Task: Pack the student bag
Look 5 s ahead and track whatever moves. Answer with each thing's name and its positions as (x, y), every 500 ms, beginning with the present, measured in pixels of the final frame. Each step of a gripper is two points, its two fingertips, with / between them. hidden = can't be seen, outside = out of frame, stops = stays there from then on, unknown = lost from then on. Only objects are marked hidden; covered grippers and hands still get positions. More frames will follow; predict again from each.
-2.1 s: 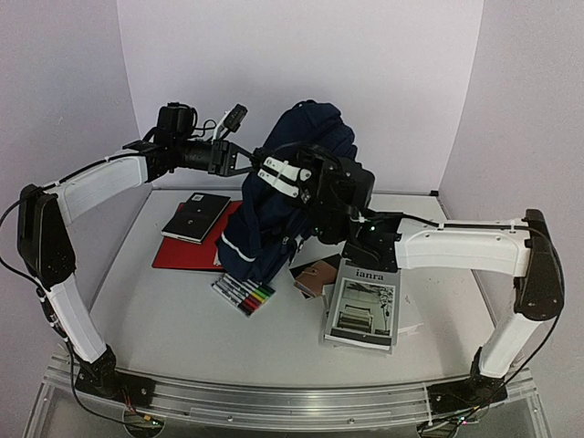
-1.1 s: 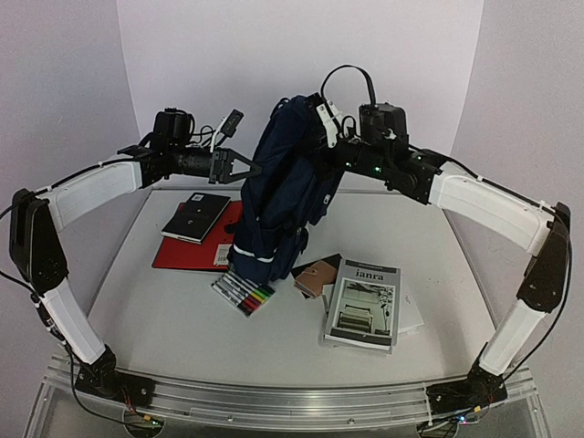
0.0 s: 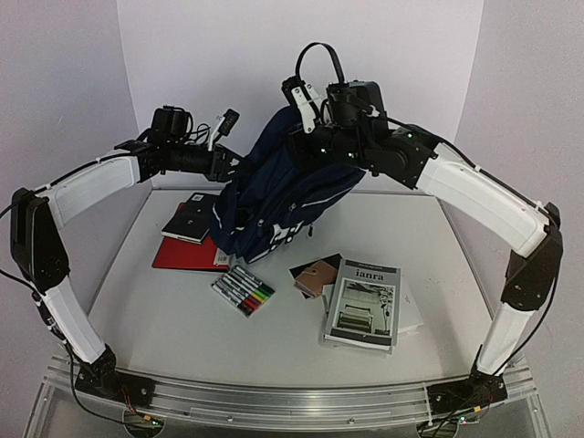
navy blue backpack: (284, 185) (282, 185) (283, 184) (283, 185) (283, 178) (291, 173) (301, 183) (304, 188) (303, 189) (302, 189) (298, 190)
tan leather wallet: (316, 278) (316, 278) (316, 278) (316, 278) (316, 278) (316, 278) (308, 287) (305, 291) stops
left gripper: (255, 168)/(255, 165) (266, 171)/(266, 168) (269, 166)/(269, 162) (266, 175)/(266, 172) (239, 177)/(239, 173) (244, 162)/(244, 159) (236, 153)/(242, 148) (255, 143)/(249, 125) (266, 138)/(258, 125) (259, 138)/(257, 135) (246, 137)/(246, 134)
right gripper: (286, 144)/(286, 141) (280, 141)/(280, 137) (277, 140)/(277, 136) (286, 144)/(286, 141) (341, 130)/(341, 128) (355, 126)/(355, 123) (352, 118)/(352, 115) (347, 116)/(347, 113) (342, 122)/(342, 119) (353, 131)/(353, 128) (369, 164)/(369, 161)

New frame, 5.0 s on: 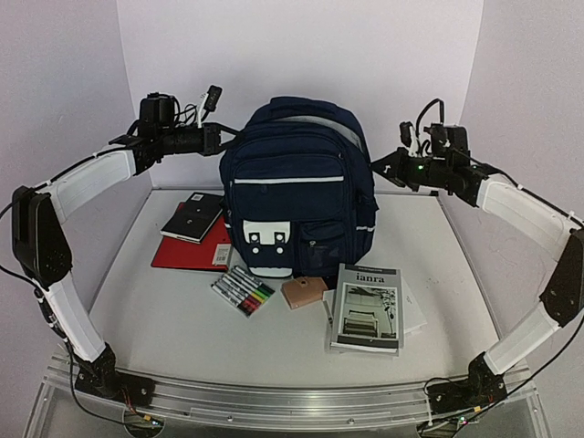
thin black booklet: (322, 278) (322, 281) (322, 281) (322, 281) (322, 281) (322, 281) (322, 281) (323, 281) (326, 282) (336, 282) (340, 282)
left gripper: (245, 137)/(245, 134) (240, 139)/(240, 136) (240, 140)/(240, 137) (254, 140)/(254, 137) (260, 139)/(260, 136) (266, 138)/(266, 135) (273, 142)/(273, 139) (277, 148)/(276, 145) (272, 148)/(268, 145) (245, 124)/(242, 121) (241, 131)/(239, 128)
right gripper: (370, 167)/(370, 164) (372, 204)/(372, 202) (364, 178)/(364, 175) (358, 158)/(355, 151) (374, 146)/(365, 129) (391, 134)/(375, 106) (333, 166)/(321, 139) (326, 171)/(313, 151) (330, 166)/(322, 156) (340, 161)/(337, 157) (347, 152)/(346, 148)

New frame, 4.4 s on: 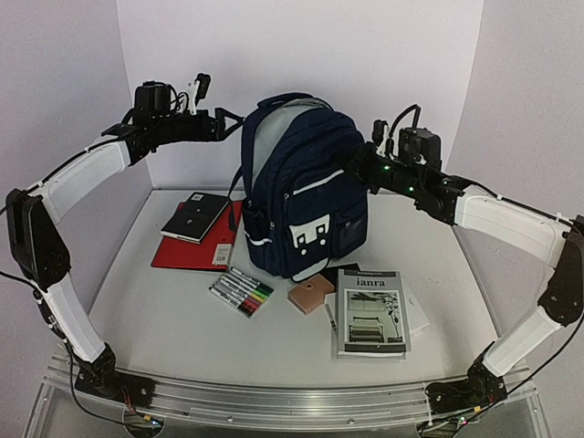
navy blue backpack: (304, 186) (300, 181) (296, 176) (289, 172) (287, 171) (293, 171) (290, 170) (284, 171) stops
left gripper: (245, 122)/(243, 120) (242, 130)/(240, 127) (239, 137)/(237, 134) (235, 143)/(233, 140) (241, 143)/(239, 140) (254, 140)/(252, 137) (254, 139)/(253, 136) (251, 140)/(250, 137) (244, 148)/(241, 145) (206, 171)/(204, 167) (209, 203)/(208, 194)
right gripper: (339, 163)/(335, 159) (346, 154)/(344, 150) (353, 144)/(353, 140) (355, 141)/(355, 137) (360, 136)/(353, 126) (348, 126)/(339, 111) (323, 127)/(320, 116) (310, 131)/(309, 125) (320, 135)/(320, 131) stops

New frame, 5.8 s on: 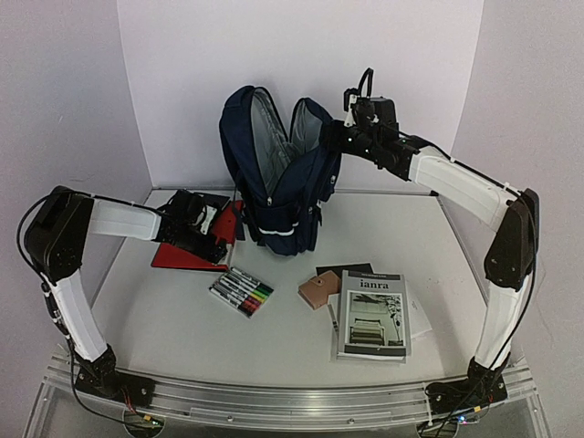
navy blue backpack: (281, 172) (279, 172) (279, 172) (279, 172) (279, 172) (279, 172) (279, 172) (279, 172) (278, 172) (266, 184) (254, 195)
red folder: (198, 235) (198, 235) (197, 235) (195, 231) (189, 223) (184, 214) (184, 205) (188, 203) (191, 216) (199, 226) (207, 237)
black notebook with white label: (196, 217) (196, 217) (196, 217) (193, 214) (185, 210) (178, 206) (171, 205) stops
pack of colored markers: (241, 292) (241, 292) (241, 292) (241, 292) (241, 292) (241, 292) (241, 292) (241, 292) (242, 292) (246, 297) (249, 302)
left gripper: (225, 258)/(226, 242) (217, 276)/(225, 259) (213, 282)/(222, 267) (212, 275)/(220, 263) (213, 255)/(217, 247) (213, 235)/(215, 230) (199, 203)/(198, 199) (178, 173)/(177, 169) (160, 169)/(159, 165) (161, 184)/(161, 180) (163, 198)/(162, 195)
right gripper: (321, 135)/(321, 130) (319, 135)/(319, 130) (319, 135)/(319, 130) (318, 135)/(318, 130) (318, 135)/(318, 130) (318, 135)/(318, 130) (318, 135)/(318, 130) (318, 135)/(318, 130) (317, 138)/(316, 133) (297, 182)/(287, 171) (278, 227)/(257, 210)

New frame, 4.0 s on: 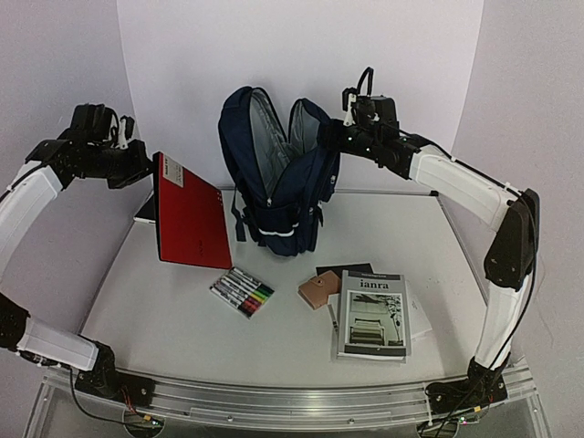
navy blue backpack: (279, 172) (267, 183) (255, 195) (243, 206) (239, 210) stops
red folder: (191, 215) (199, 226) (207, 236) (215, 247) (214, 248) (207, 245) (200, 241) (191, 239) (190, 243) (189, 249) (189, 253)
pack of colored markers: (242, 292) (245, 297) (249, 302) (253, 307) (252, 310) (250, 312) (248, 315) stops
left gripper: (160, 168)/(159, 164) (161, 183)/(160, 179) (163, 197)/(162, 194) (165, 212)/(164, 209) (164, 223)/(164, 214) (160, 235)/(163, 216) (157, 247)/(162, 218) (154, 248)/(160, 217) (152, 252)/(160, 218) (159, 249)/(163, 232) (154, 247)/(155, 245)
right gripper: (318, 135)/(318, 130) (299, 179)/(289, 169) (279, 224)/(259, 207) (259, 268)/(229, 245) (243, 283)/(215, 262) (224, 284)/(209, 269) (205, 285)/(202, 276) (198, 283)/(197, 275) (197, 286)/(196, 278) (195, 294)/(193, 282) (199, 307)/(191, 280)

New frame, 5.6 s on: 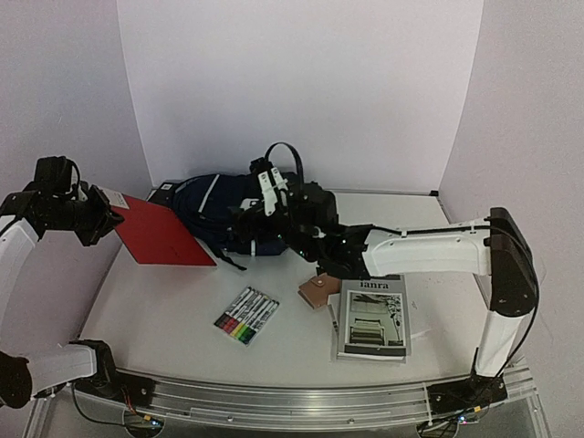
navy blue backpack: (237, 213) (237, 213) (237, 213) (242, 215) (272, 214) (295, 216) (295, 216) (296, 216) (297, 215) (298, 209) (297, 208)
red folder: (157, 230) (156, 211) (161, 204) (161, 205) (157, 205) (161, 204) (170, 210) (171, 214) (172, 218) (180, 207) (183, 203)
left gripper: (124, 221)/(125, 218) (124, 202)/(124, 199) (129, 196)/(129, 193) (128, 196)/(128, 193) (127, 196)/(127, 193) (131, 195)/(131, 192) (139, 201)/(139, 199) (138, 207)/(138, 204) (137, 211)/(137, 209) (142, 201)/(142, 198) (144, 198)/(144, 194)
right gripper: (239, 241)/(227, 213) (292, 198)/(284, 186) (293, 214)/(289, 203) (299, 211)/(297, 205) (329, 196)/(328, 189) (335, 194)/(333, 173) (256, 226)/(249, 207) (252, 230)/(248, 217) (249, 232)/(248, 224) (263, 205)/(262, 200) (273, 193)/(272, 188)

